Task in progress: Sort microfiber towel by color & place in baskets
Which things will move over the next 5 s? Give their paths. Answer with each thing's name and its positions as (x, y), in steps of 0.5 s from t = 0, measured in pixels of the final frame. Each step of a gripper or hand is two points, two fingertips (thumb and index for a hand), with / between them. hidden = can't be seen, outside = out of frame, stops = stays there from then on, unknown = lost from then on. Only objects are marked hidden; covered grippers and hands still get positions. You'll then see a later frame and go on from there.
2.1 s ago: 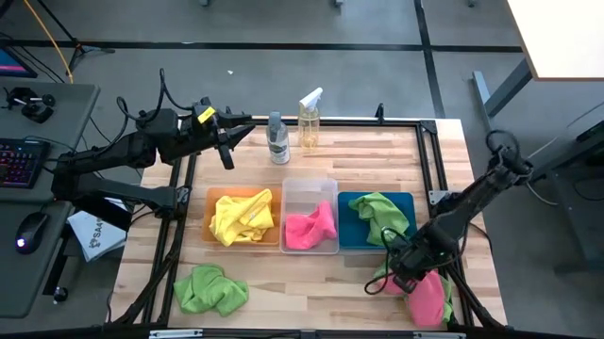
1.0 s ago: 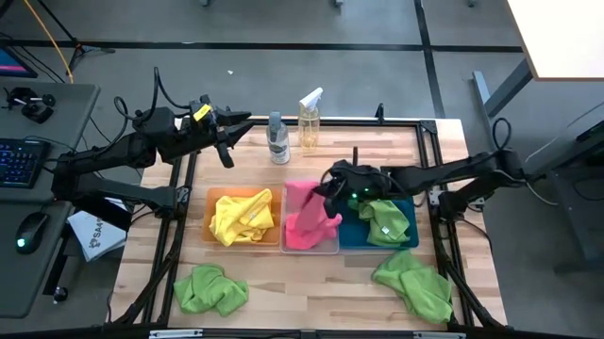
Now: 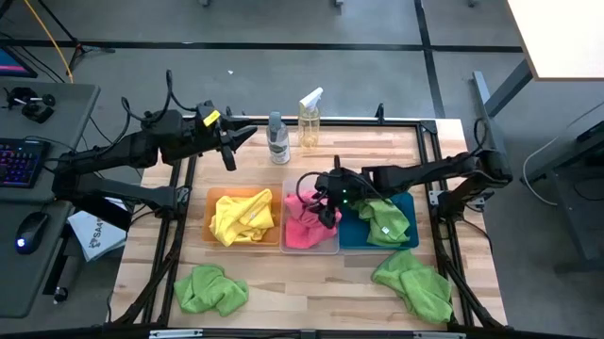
green microfiber towel: (416, 286) (416, 286) (416, 286) (415, 290) (409, 294) (386, 231) (372, 196) (374, 210) (378, 221) stops
robot's left gripper: (254, 121)/(257, 127) (260, 127)/(263, 133) (281, 144)/(283, 151) (281, 145)/(282, 152) (277, 136)/(279, 143) (266, 117)/(268, 125) (264, 116)/(266, 124) (264, 117)/(267, 124) (261, 108)/(264, 115) (262, 111)/(265, 118) (264, 118)/(266, 124)
robot's right gripper: (309, 210)/(313, 199) (365, 239)/(370, 221) (402, 289)/(415, 276) (399, 288)/(413, 278) (402, 291)/(402, 290) (370, 228)/(370, 228) (385, 194)/(385, 194) (378, 227)/(378, 227) (379, 231)/(385, 228) (387, 208)/(401, 201) (373, 223)/(386, 219)

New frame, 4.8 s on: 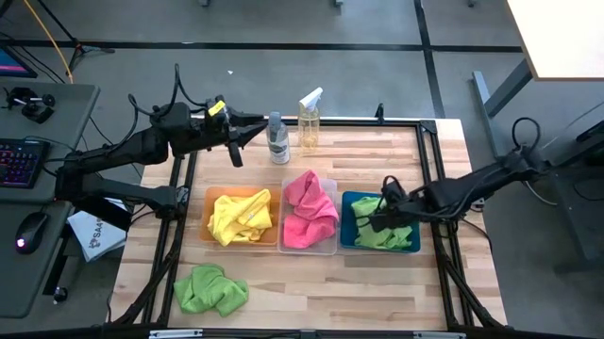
green microfiber towel: (210, 291) (210, 291) (210, 291) (210, 291) (210, 291) (210, 291) (216, 289) (244, 260) (312, 207) (370, 191) (378, 211)
robot's left gripper: (264, 118)/(266, 124) (264, 116)/(266, 123) (267, 130)/(268, 137) (249, 210)/(245, 221) (210, 274)/(204, 289) (219, 288)/(213, 302) (218, 288)/(215, 299) (230, 262)/(230, 262) (313, 186)/(313, 187) (366, 194)/(366, 194) (382, 193)/(382, 193)
robot's right gripper: (372, 217)/(384, 211) (378, 219)/(390, 214) (373, 186)/(384, 181) (366, 176)/(378, 170) (365, 170)/(377, 163) (368, 173)/(379, 165) (370, 175)/(381, 168) (365, 189)/(373, 179) (350, 178)/(351, 168) (392, 131)/(393, 122) (380, 137)/(383, 129)

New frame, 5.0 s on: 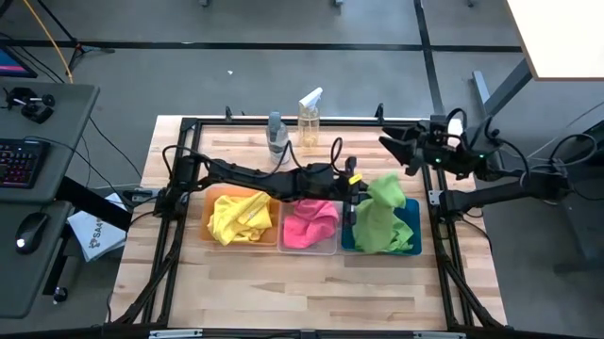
green microfiber towel: (378, 211) (379, 222) (376, 221) (375, 220) (374, 221) (379, 228) stops
robot's left gripper: (382, 193)/(382, 193) (366, 220)/(366, 220) (353, 217)/(353, 220) (348, 204)/(347, 216) (299, 144)/(302, 155) (264, 133)/(266, 142) (256, 127)/(257, 137) (257, 143)/(256, 153) (240, 160)/(240, 160) (239, 174)/(239, 174) (235, 175)/(235, 175)
robot's right gripper: (380, 137)/(383, 129) (378, 140)/(382, 131) (377, 143)/(381, 135) (375, 151)/(381, 144) (364, 202)/(369, 200) (366, 229)/(366, 229) (369, 226)/(370, 226) (371, 194)/(371, 194) (351, 181)/(351, 181) (342, 169)/(343, 169) (343, 182)/(343, 182)

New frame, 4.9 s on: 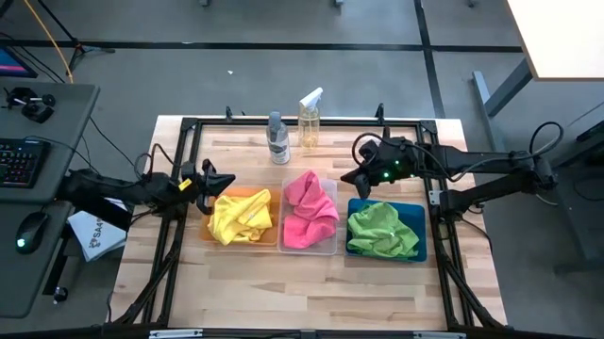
robot's right gripper: (341, 178)/(341, 178) (358, 189)/(358, 189) (377, 183)/(377, 183) (377, 195)/(377, 195) (371, 208)/(371, 208) (378, 201)/(378, 201) (380, 191)/(380, 191) stops

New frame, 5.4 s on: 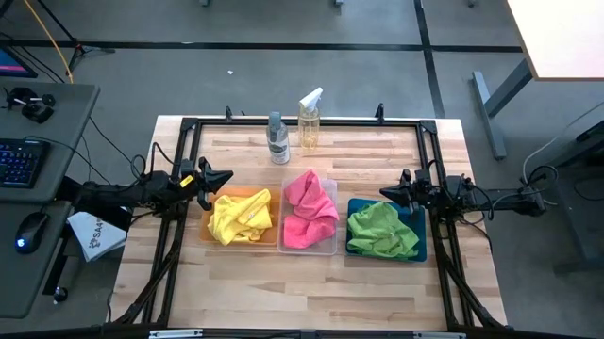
human hand: outside outside (0, 296)/(3, 285) (0, 296)/(3, 286) (0, 290)/(10, 279) (3, 257)/(25, 246) (10, 236)/(28, 219) stops

